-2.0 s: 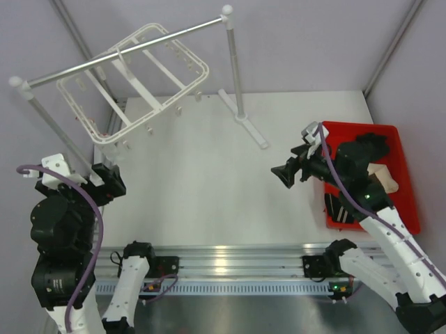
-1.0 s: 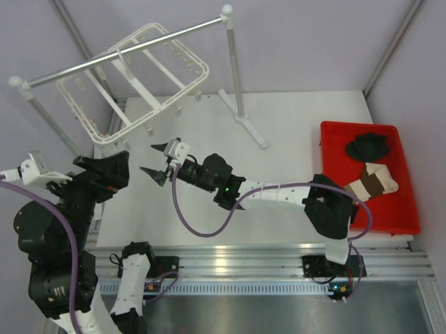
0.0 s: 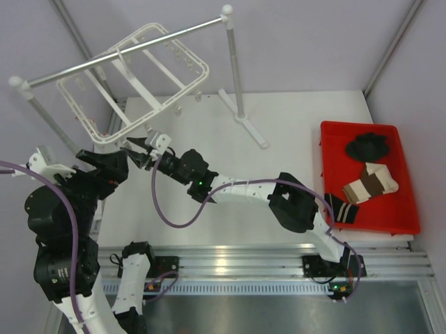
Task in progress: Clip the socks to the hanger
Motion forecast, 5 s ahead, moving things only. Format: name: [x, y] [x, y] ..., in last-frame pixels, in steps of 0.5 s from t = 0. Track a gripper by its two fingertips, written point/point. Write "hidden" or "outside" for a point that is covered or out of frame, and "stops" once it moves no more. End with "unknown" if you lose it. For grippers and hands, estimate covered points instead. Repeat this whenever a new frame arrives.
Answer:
white clip hanger: [133, 85] [131, 82] [123, 86] [120, 87] [119, 87] [119, 86] [120, 86] [120, 86] [120, 85] [122, 84] [138, 80]
robot's left gripper: [102, 167]/[123, 151] [112, 163]/[135, 159] [119, 163]/[138, 159] [119, 159]/[134, 152] [122, 150]/[135, 144] [119, 135]/[133, 130] [126, 145]/[140, 140] [129, 154]/[142, 148] [127, 150]/[139, 144] [129, 145]/[139, 140] [133, 141]/[142, 136]
robot's right gripper: [120, 148]/[125, 139] [128, 152]/[130, 148] [128, 155]/[130, 151] [130, 155]/[131, 152] [131, 153]/[132, 149] [133, 150]/[134, 146] [134, 149]/[136, 145] [134, 152]/[135, 148] [135, 151]/[136, 147] stops

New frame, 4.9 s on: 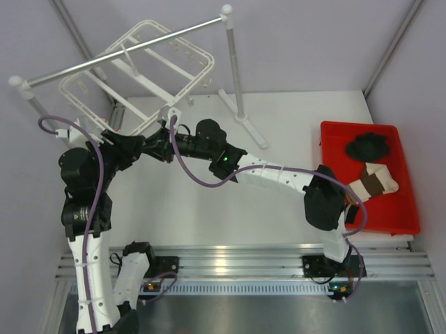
white clip hanger: [137, 80] [141, 80] [136, 80] [139, 80] [143, 79] [136, 79] [151, 78] [160, 76] [155, 77] stops
robot's left gripper: [133, 141]/[142, 136] [135, 139]/[141, 135] [137, 139]/[142, 135] [136, 139]/[143, 135] [137, 139]/[145, 135] [141, 139]/[145, 136] stops
robot's right gripper: [137, 149]/[138, 145] [137, 149]/[138, 146] [139, 149]/[141, 145] [140, 149]/[141, 145] [140, 149]/[141, 145] [141, 149]/[142, 145] [144, 161]/[149, 142] [221, 154]/[233, 130] [329, 173]/[339, 157] [337, 213]/[336, 192] [331, 212]/[329, 196]

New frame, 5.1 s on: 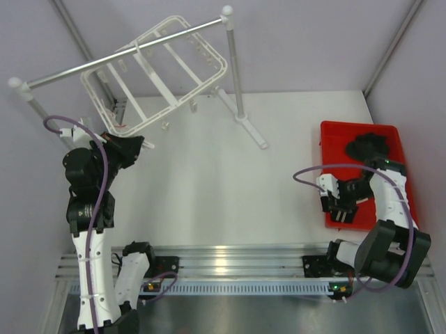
black sock: [331, 204] [331, 204] [331, 204] [332, 201] [337, 190] [340, 166] [298, 165] [250, 169] [196, 173] [176, 167] [174, 166]
black sock with light stripes: [344, 211] [344, 211] [344, 211] [344, 210] [346, 206] [346, 193] stops
robot's right gripper: [329, 209]/[328, 197] [326, 202]/[326, 201] [328, 208]/[328, 192] [326, 204]/[326, 197] [335, 176]/[335, 175] [342, 146]/[343, 145] [315, 128]/[315, 127] [248, 159]/[248, 158] [195, 165]/[195, 164] [171, 155]/[171, 154] [169, 156]/[169, 155]

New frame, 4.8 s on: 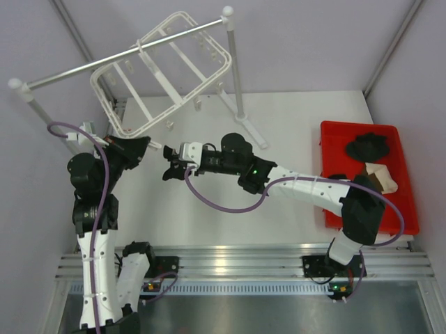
white clip hanger: [161, 75] [161, 75] [161, 75] [160, 75] [146, 79] [138, 82] [132, 83] [132, 83] [133, 83] [134, 81] [131, 81]
black sock: [175, 166] [172, 165] [170, 164] [167, 164] [170, 160] [182, 148] [187, 149] [185, 151] [185, 153] [186, 154] [185, 158]
robot's left gripper: [148, 138]/[148, 138] [148, 138]/[148, 137] [148, 138]/[148, 137] [147, 138]/[148, 137] [150, 149]/[157, 144] [144, 148]/[152, 147] [141, 152]/[149, 151] [143, 145]/[150, 143] [143, 140]/[151, 139] [143, 138]/[145, 138] [146, 138]/[146, 138]
robot's right gripper: [171, 158]/[171, 157] [167, 155]/[167, 154] [165, 154]/[165, 152] [160, 155]/[160, 154] [164, 150]/[164, 149] [176, 136]/[177, 135] [180, 136]/[181, 135] [180, 138]/[180, 137] [179, 140]/[179, 139] [179, 141]/[179, 140] [184, 143]/[187, 133]

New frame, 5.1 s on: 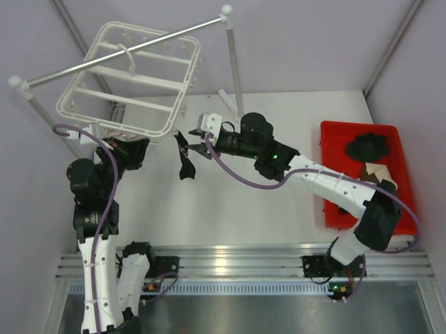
white clip hanger: [130, 81] [126, 82] [126, 82] [120, 84] [116, 86] [118, 88] [117, 87] [116, 87] [117, 86] [117, 87] [114, 88]
robot's left gripper: [146, 138]/[146, 138] [148, 140]/[148, 140] [149, 141]/[149, 141] [149, 142]/[150, 142] [141, 148]/[150, 145] [142, 149]/[149, 144] [143, 142]/[148, 139] [146, 141]/[150, 139] stops
robot's right gripper: [185, 145]/[188, 133] [166, 160]/[167, 149] [159, 151]/[162, 141] [155, 149]/[155, 147] [152, 150]/[153, 147] [151, 151]/[152, 148] [153, 149]/[153, 147] [153, 150]/[154, 147] [167, 163]/[170, 149] [160, 151]/[163, 137] [155, 150]/[156, 147]

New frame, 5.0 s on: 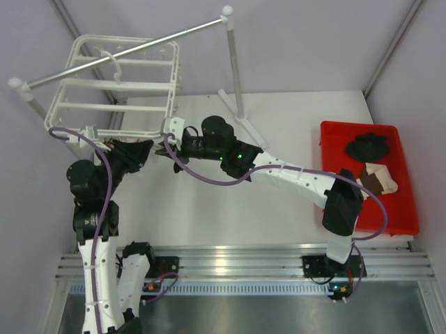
robot's right gripper: [155, 150]/[156, 147] [155, 150]/[156, 147] [155, 151]/[156, 147] [155, 151]/[156, 147] [159, 161]/[162, 144] [159, 156]/[162, 142] [155, 152]/[156, 144] [155, 149]/[155, 146] [155, 150]/[156, 147] [157, 161]/[160, 141] [181, 167]/[187, 139]

